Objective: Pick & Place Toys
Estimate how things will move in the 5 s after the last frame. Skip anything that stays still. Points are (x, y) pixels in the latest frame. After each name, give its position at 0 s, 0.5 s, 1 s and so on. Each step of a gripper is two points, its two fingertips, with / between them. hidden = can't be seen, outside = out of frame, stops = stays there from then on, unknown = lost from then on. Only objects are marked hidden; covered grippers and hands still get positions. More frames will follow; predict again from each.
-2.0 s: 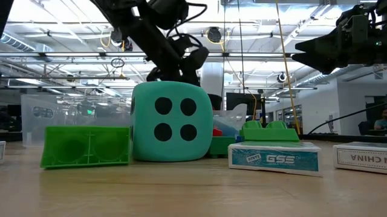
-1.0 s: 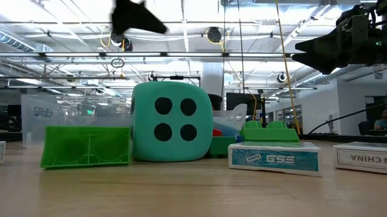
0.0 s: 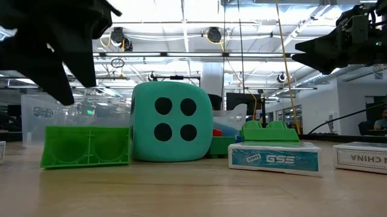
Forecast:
dark green block: hidden hidden hidden hidden hidden hidden (105, 104) (156, 76) (180, 75) (181, 83) hidden
robot's left gripper: (75, 108)/(95, 90) (51, 164)/(72, 159) (74, 132)/(94, 119) (93, 150)/(117, 143) (71, 155)/(92, 151) (73, 152)/(87, 148) (89, 100)/(102, 87) (170, 59)/(180, 48) (176, 82)/(185, 75) (173, 87)/(182, 81) (176, 94)/(190, 85)

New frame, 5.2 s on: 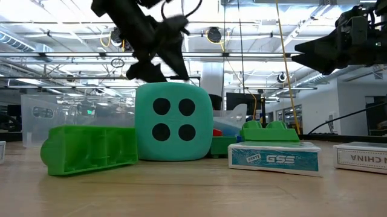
light green two-stud block: (90, 149) (90, 149) (90, 150) (76, 144) (73, 143) (73, 143) (72, 143) (89, 116) (116, 70) (49, 139) (36, 145)
robot's left gripper: (176, 91)/(191, 78) (156, 35)/outside (114, 106)/(76, 72) (41, 147)/(12, 129) (78, 103)/(84, 88) (75, 123)/(93, 109) (63, 148)/(89, 140) (69, 155)/(83, 152) (119, 72)/(128, 59) (191, 46)/(191, 46) (163, 23)/outside

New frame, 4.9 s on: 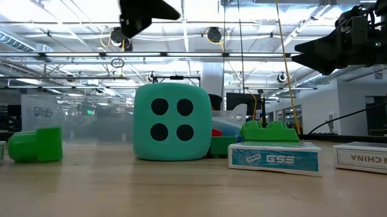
light green two-stud block: (36, 145) (36, 145) (43, 144) (47, 143) (50, 142) (56, 140) (55, 142) (60, 139) (105, 70) (198, 44) (224, 87)
robot's left gripper: (181, 14)/outside (76, 111)/(24, 109) (84, 148)/(51, 159) (97, 132)/(75, 134) (60, 129)/(32, 131) (77, 136)/(46, 142) (75, 152)/(39, 161) (73, 157)/(47, 164) (123, 84)/(106, 77) (208, 48)/(211, 46) (223, 90)/(231, 87)

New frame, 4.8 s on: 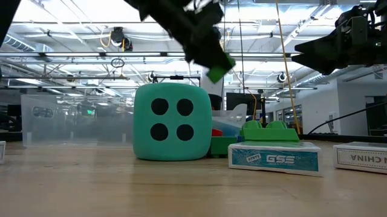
light green two-stud block: (220, 68) (230, 117) stops
robot's left gripper: (228, 70)/(232, 68) (218, 86)/(230, 79) (166, 17)/outside outside (118, 50)/(109, 30) (111, 62)/(101, 45) (110, 69)/(102, 53) stops
robot's right gripper: (300, 66)/(296, 72) (300, 66)/(296, 72) (300, 66)/(296, 72) (300, 66)/(296, 72) (300, 66)/(296, 72) (300, 63)/(296, 69) (301, 45)/(297, 59) (296, 52)/(293, 70) (286, 63)/(275, 78) (264, 134)/(261, 136) (260, 156)/(258, 154)

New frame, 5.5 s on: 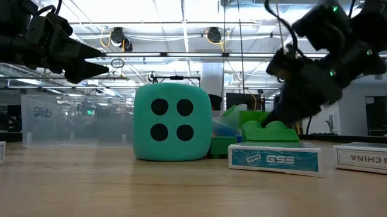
lime green block: (255, 121) (233, 60) (222, 95) (218, 109) stops
light green two-stud block: (270, 132) (270, 132) (270, 132) (270, 132) (270, 132) (270, 132) (264, 132) (257, 117) (251, 96) (225, 58) (212, 74)
robot's right gripper: (258, 136)/(256, 136) (230, 68)/(231, 75) (213, 103)/(215, 106) (212, 93)/(215, 98) (259, 71)/(243, 84) (288, 127)/(276, 137) (268, 148)/(261, 159) (268, 155)/(264, 158) (261, 126)/(257, 132) (237, 59)/(234, 68) (203, 91)/(204, 94)

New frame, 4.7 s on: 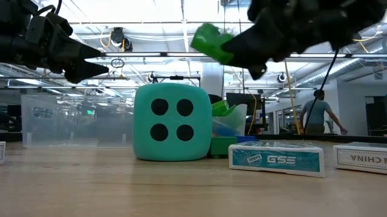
light green two-stud block: (215, 44) (211, 89) (214, 109) (216, 112) (215, 112) (210, 112) stops
blue block: (252, 143) (252, 143) (252, 143) (252, 143) (252, 143) (253, 133) (252, 81) (252, 65) (249, 72) (243, 65) (239, 54)
clear plastic bin: (134, 122) (134, 122) (134, 122) (134, 122) (132, 122) (126, 122) stops
robot's left gripper: (110, 68)/(102, 53) (110, 68)/(102, 53) (110, 68)/(102, 53) (110, 68)/(102, 53) (110, 68)/(102, 53) (110, 68)/(102, 53) (111, 64)/(102, 48) (108, 31)/(98, 3) (111, 40)/(103, 10) (138, 73)/(143, 43) (207, 57)/(219, 26)
robot's right gripper: (220, 56)/(218, 63) (203, 95)/(206, 98) (206, 84)/(207, 91) (233, 98)/(221, 100) (247, 154)/(235, 147) (246, 153)/(240, 151) (259, 88)/(252, 91) (256, 71)/(251, 72) (262, 82)/(256, 81) (249, 74)/(246, 69) (244, 53)/(243, 47)

